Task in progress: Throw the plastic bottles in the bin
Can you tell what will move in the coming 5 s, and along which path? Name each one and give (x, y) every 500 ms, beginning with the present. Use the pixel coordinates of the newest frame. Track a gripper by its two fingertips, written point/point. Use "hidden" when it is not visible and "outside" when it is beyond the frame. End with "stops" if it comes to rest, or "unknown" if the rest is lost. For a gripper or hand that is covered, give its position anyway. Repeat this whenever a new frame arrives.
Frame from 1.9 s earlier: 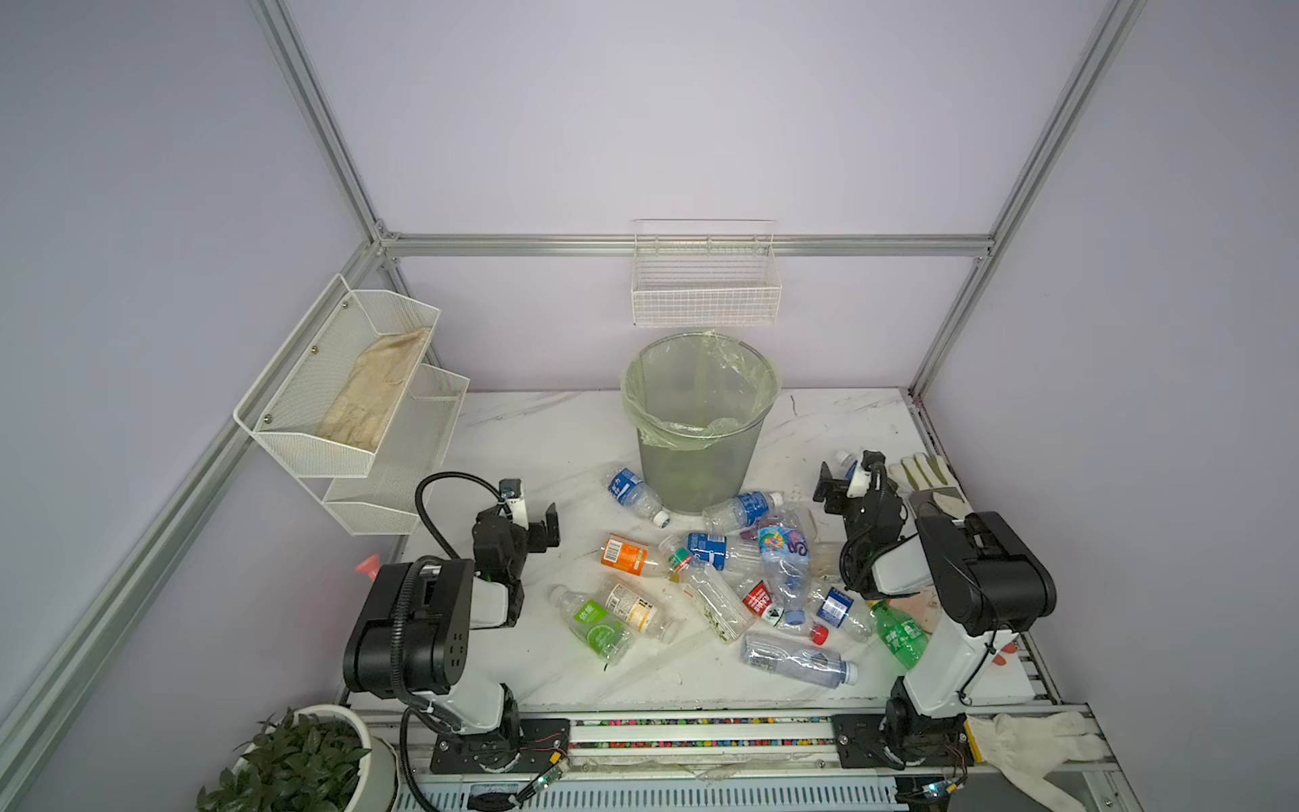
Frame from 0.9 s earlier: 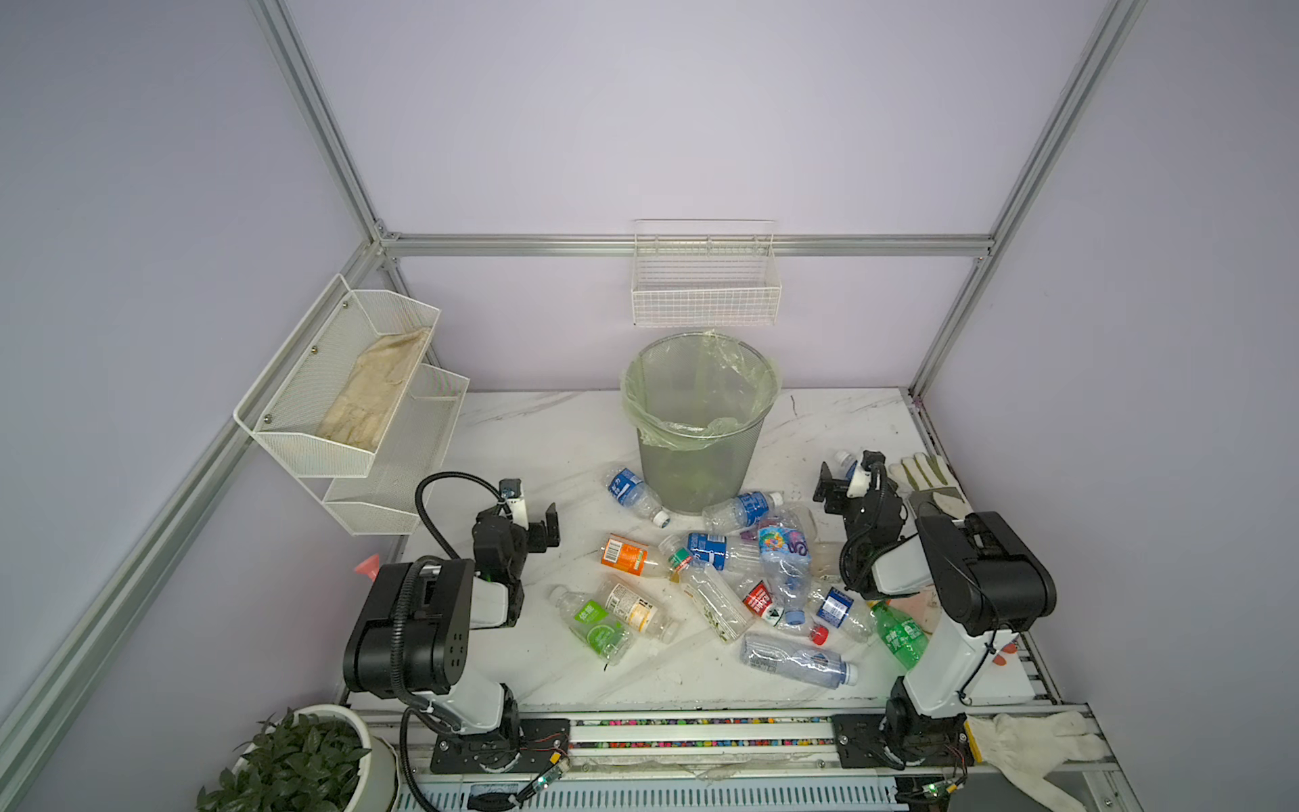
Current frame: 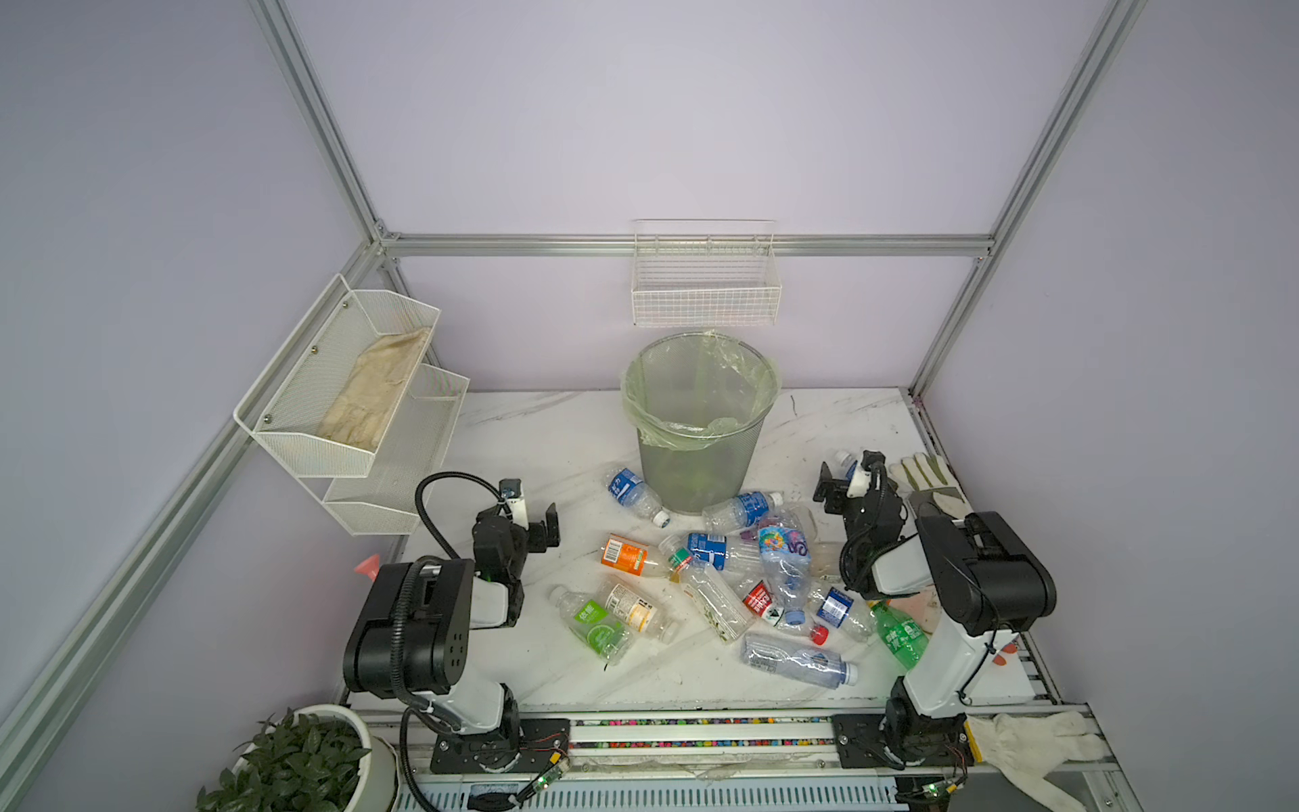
robot's left gripper: (503, 505)/(552, 506) (503, 505)/(552, 506) (503, 505)/(552, 506) (503, 505)/(552, 506) (503, 505)/(552, 506) (503, 505)/(552, 506) (503, 506)/(552, 506) (503, 510)/(552, 510) (458, 451)/(516, 440) (490, 499)/(552, 501) (505, 530)/(563, 532)
robot's right gripper: (824, 464)/(872, 468) (824, 464)/(872, 468) (824, 464)/(872, 468) (824, 464)/(872, 468) (824, 464)/(872, 468) (824, 464)/(872, 468) (824, 464)/(872, 468) (824, 464)/(872, 468) (833, 435)/(884, 440) (840, 434)/(867, 441) (844, 525)/(881, 560)

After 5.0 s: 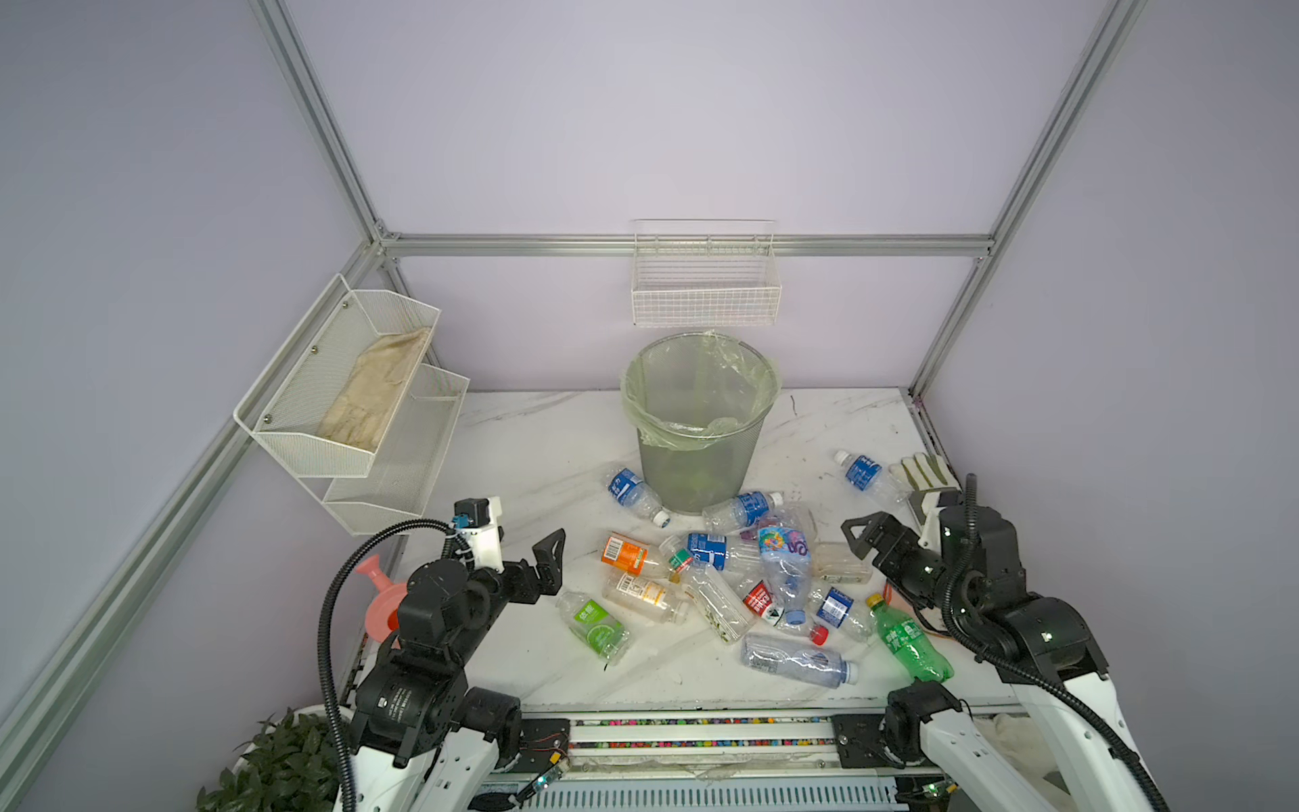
robot's right gripper: (844, 525)/(881, 561) (852, 553)/(889, 594) (826, 562)/(868, 590) (766, 554)/(813, 568) (729, 585)/(768, 630) (779, 623)/(821, 672) (778, 652)/(823, 698) (772, 653)/(814, 699) (784, 647)/(825, 693) (787, 645)/(828, 690) (780, 636)/(818, 681)

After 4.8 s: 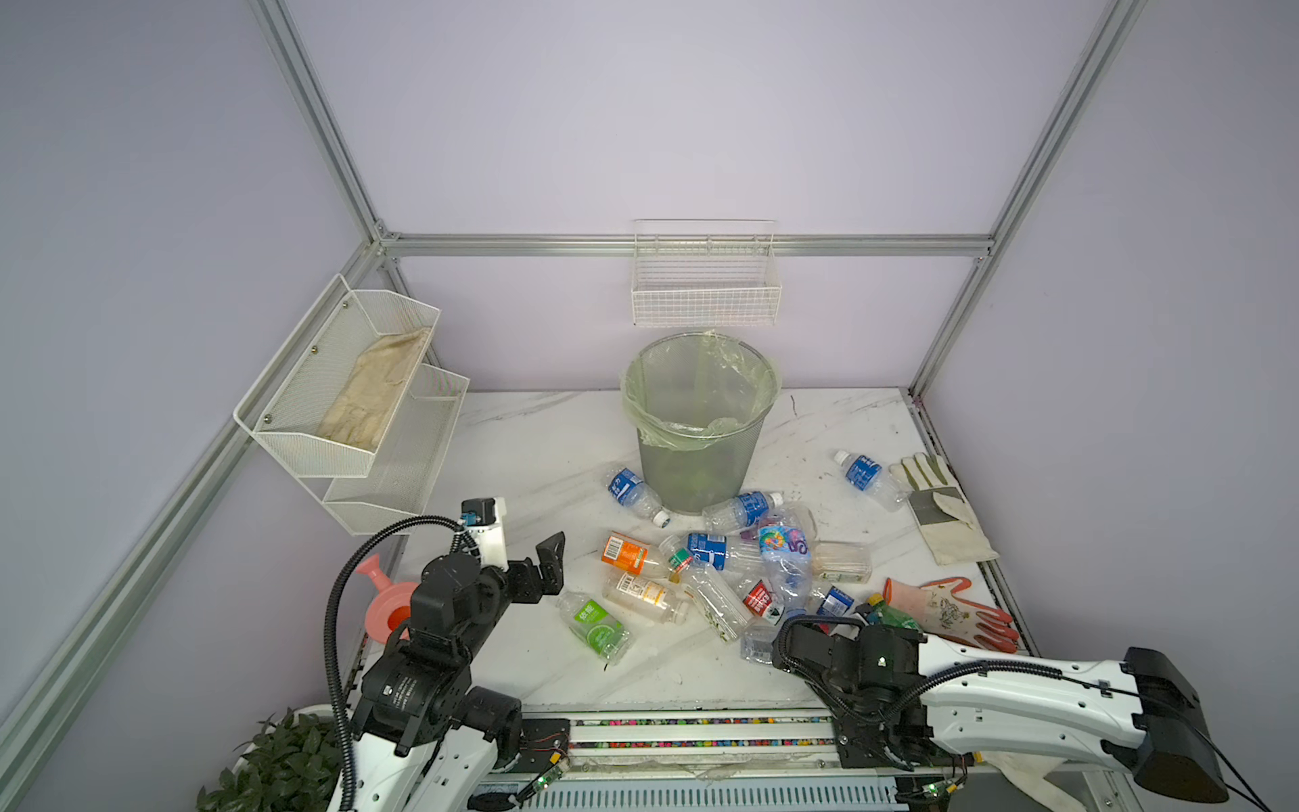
clear bluish bottle with white cap: (798, 654) (802, 657) (806, 658) (809, 655) (818, 652) (819, 611) (810, 543) (802, 475) (771, 418) (741, 361) (705, 331)
robot's right gripper: (783, 638)/(823, 684) (784, 635)/(818, 679) (790, 644)/(814, 675) (791, 647)/(808, 668) (804, 642)/(822, 662) (831, 639)/(849, 658) (825, 582)/(841, 602) (777, 469)/(796, 479) (679, 406)/(704, 405) (698, 357)/(721, 359) (693, 329)/(713, 331)

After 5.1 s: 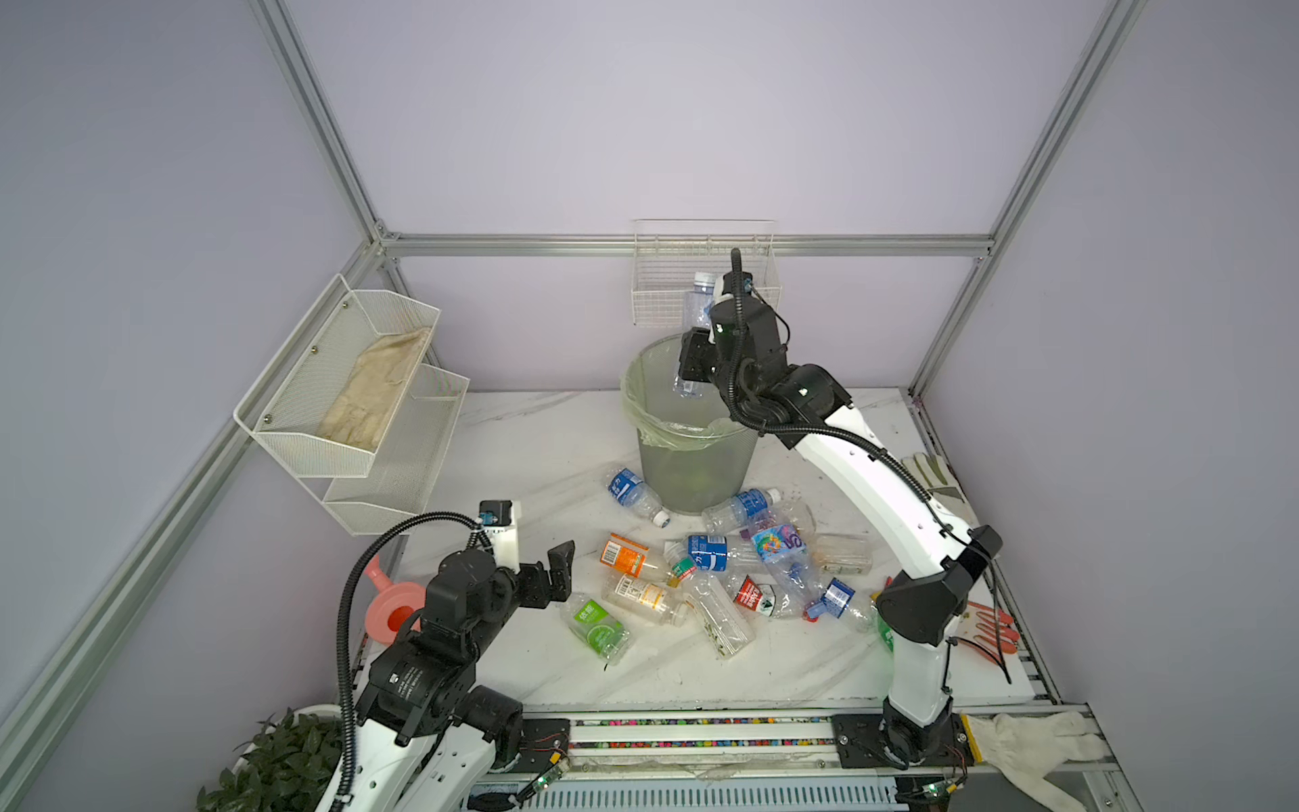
robot's left gripper: (514, 541)/(573, 545) (515, 541)/(573, 545) (516, 542)/(574, 545) (521, 550)/(578, 549) (563, 584)/(616, 576) (634, 603)/(689, 601) (679, 606)/(731, 598) (693, 612)/(744, 602) (696, 615)/(742, 606) (707, 610)/(734, 604) (705, 608)/(730, 602)
robot's right gripper: (684, 336)/(704, 338) (697, 325)/(753, 336) (744, 359)/(792, 381) (761, 423)/(807, 441) (774, 492)/(822, 503) (777, 496)/(824, 508) (779, 508)/(826, 521) stops

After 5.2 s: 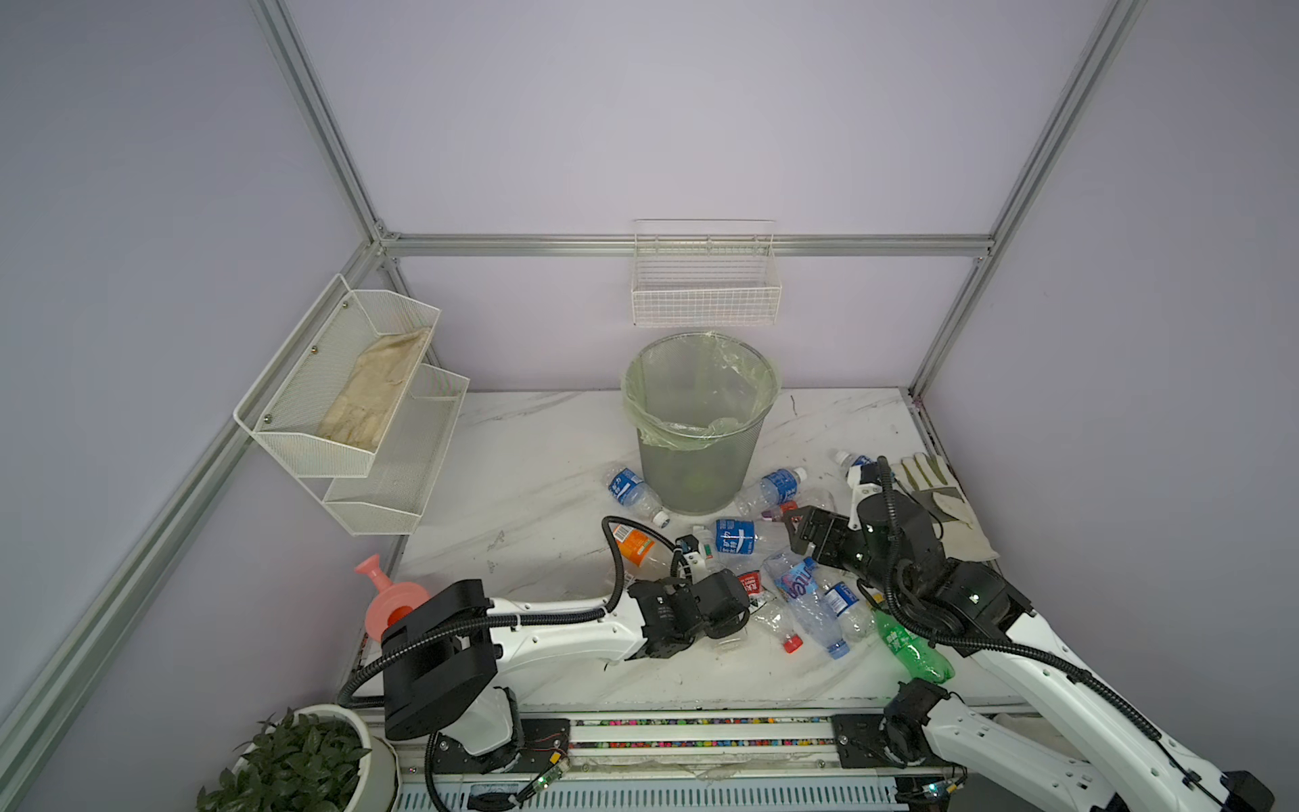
clear bottle with green neck band: (714, 595) (712, 575) (678, 535) (643, 499) (622, 457) (641, 406) (679, 355) hidden hidden hidden hidden
robot's left gripper: (707, 605)/(733, 600) (705, 589)/(731, 584) (677, 549)/(703, 544) (628, 523)/(655, 521) (609, 483)/(639, 485) (623, 428)/(654, 429) (664, 372)/(693, 373) (662, 355)/(722, 357) (594, 352)/(660, 355) (561, 478)/(620, 482) (519, 536)/(579, 540)
robot's right gripper: (787, 514)/(834, 528) (787, 515)/(834, 529) (787, 515)/(833, 529) (785, 515)/(832, 529) (782, 514)/(829, 528) (782, 514)/(829, 528) (784, 514)/(831, 528) (786, 515)/(832, 529) (782, 517)/(828, 531) (762, 531)/(809, 540) (728, 543)/(774, 542)

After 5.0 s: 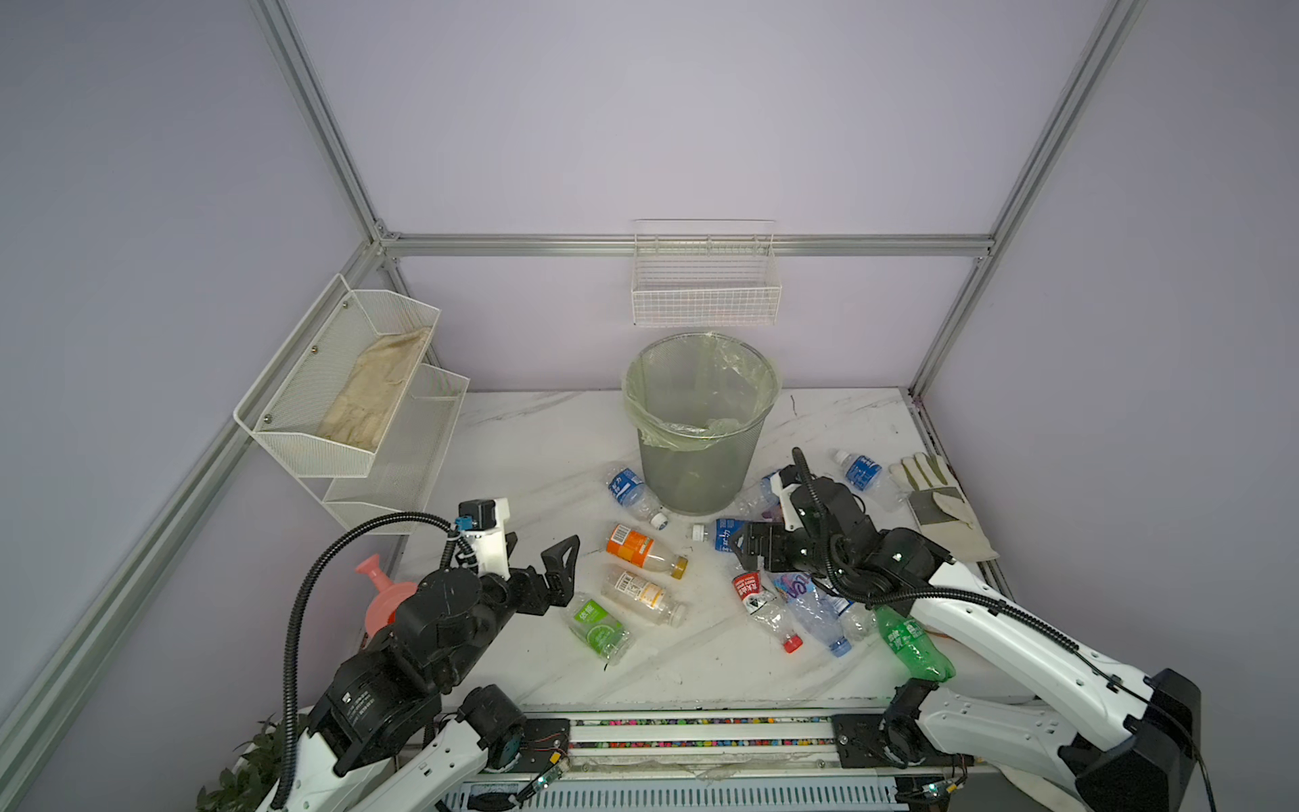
bottle with lime green label: (593, 623) (593, 623) (593, 623) (593, 623) (593, 623) hidden hidden (617, 534) (743, 489) (762, 466) (749, 425)
robot's left gripper: (519, 536)/(579, 540) (505, 562)/(562, 565) (482, 574)/(540, 575) stops
robot's right gripper: (727, 543)/(774, 542) (629, 586)/(675, 560) (585, 634)/(628, 598) (576, 640)/(618, 606) (580, 643)/(616, 613) (589, 633)/(601, 623) (581, 616)/(596, 605) (608, 548)/(627, 537) (729, 501)/(747, 496) (752, 491)/(771, 488) (735, 455)/(757, 452)

